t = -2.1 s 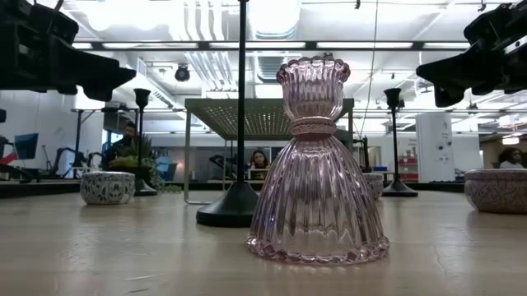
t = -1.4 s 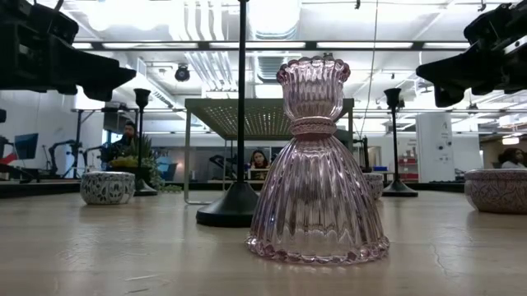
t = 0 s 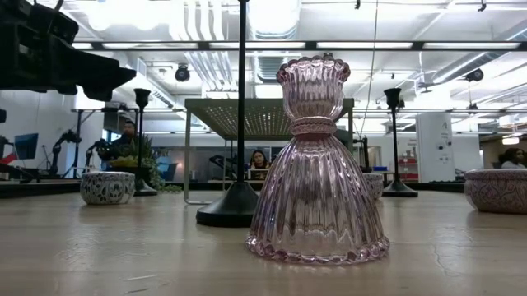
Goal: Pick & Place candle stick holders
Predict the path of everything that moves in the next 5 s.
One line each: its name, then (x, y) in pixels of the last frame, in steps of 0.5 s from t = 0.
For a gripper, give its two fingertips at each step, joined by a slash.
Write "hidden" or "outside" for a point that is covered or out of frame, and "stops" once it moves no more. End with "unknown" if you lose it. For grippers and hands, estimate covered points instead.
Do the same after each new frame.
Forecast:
robot's right gripper: outside outside (405, 27)/(398, 36) (390, 68)/(376, 77) (374, 118)/(360, 119) (370, 147)/(360, 145) (367, 171)/(355, 164) (357, 183)/(346, 176) (363, 193)/(351, 188) (371, 178)/(361, 170) (364, 182)/(354, 175)

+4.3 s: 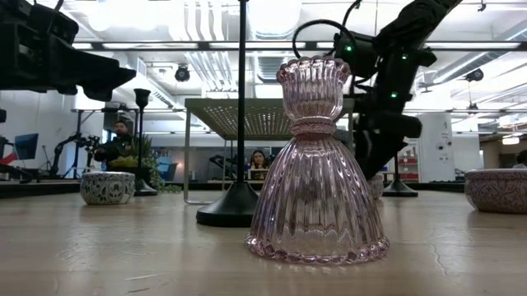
small lavender patterned tin: (362, 187) (363, 187) (364, 187) (365, 187) (368, 186) (368, 172) hidden hidden hidden hidden hidden
robot's right gripper: (366, 181)/(356, 173) (366, 179)/(356, 172) (366, 199)/(355, 191) (364, 201)/(356, 194) (363, 200)/(356, 193) (372, 187)/(364, 182) (365, 144)/(358, 144) (349, 96)/(342, 100) (310, 84)/(306, 91) (277, 108)/(275, 113) (271, 124)/(271, 128)

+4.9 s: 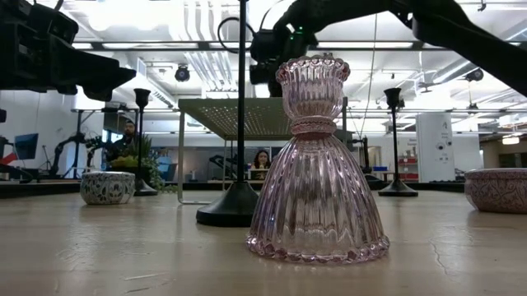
robot's right gripper: (271, 123)/(271, 127) (267, 125)/(268, 127) (266, 124)/(267, 127) (266, 122)/(268, 125) (272, 95)/(274, 97) (289, 40)/(290, 48) outside/(316, 8) outside outside (449, 41)/(445, 61) (467, 121)/(468, 126)

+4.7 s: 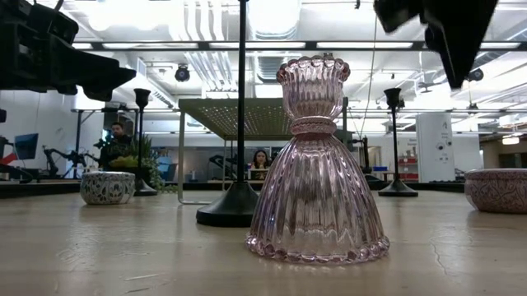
pink patterned tin: (501, 191) (501, 191) (501, 191) (501, 191) (501, 191) (489, 160) (470, 110) (425, 70) (379, 60) hidden hidden
robot's right gripper: (461, 81)/(456, 92) (477, 139)/(481, 146) (489, 176)/(496, 183) (498, 215)/(501, 212) (500, 217)/(504, 213) (513, 201)/(511, 199) (501, 141)/(489, 146) (418, 76)/(412, 91) (347, 74)/(346, 87) (312, 89)/(310, 100) (313, 96)/(311, 108)

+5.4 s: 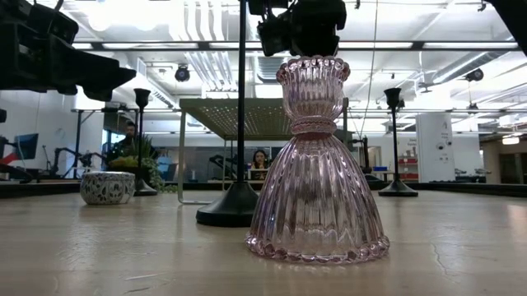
robot's left gripper: (133, 73)/(116, 64) (133, 73)/(116, 64) (133, 73)/(116, 63) (133, 73)/(116, 63) (133, 73)/(116, 64) (133, 73)/(116, 63) (133, 73)/(116, 64) (133, 73)/(116, 64) (133, 73)/(116, 64) (133, 29)/(121, 6) (131, 52)/(119, 36)
robot's right gripper: (311, 98)/(309, 111) (310, 95)/(308, 111) (312, 80)/(312, 100) (337, 26)/(338, 48) (414, 1)/(401, 33) outside/(440, 21) outside/(459, 27) outside/(462, 22) stops

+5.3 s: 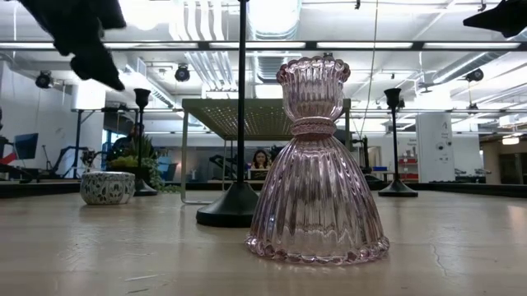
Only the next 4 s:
robot's left gripper: (125, 93)/(121, 81) (125, 107)/(125, 94) (112, 133)/(113, 116) (101, 164)/(97, 152) (114, 162)/(107, 149) (117, 165)/(112, 150) (116, 179)/(108, 168) (119, 192)/(111, 185) (121, 194)/(113, 190)

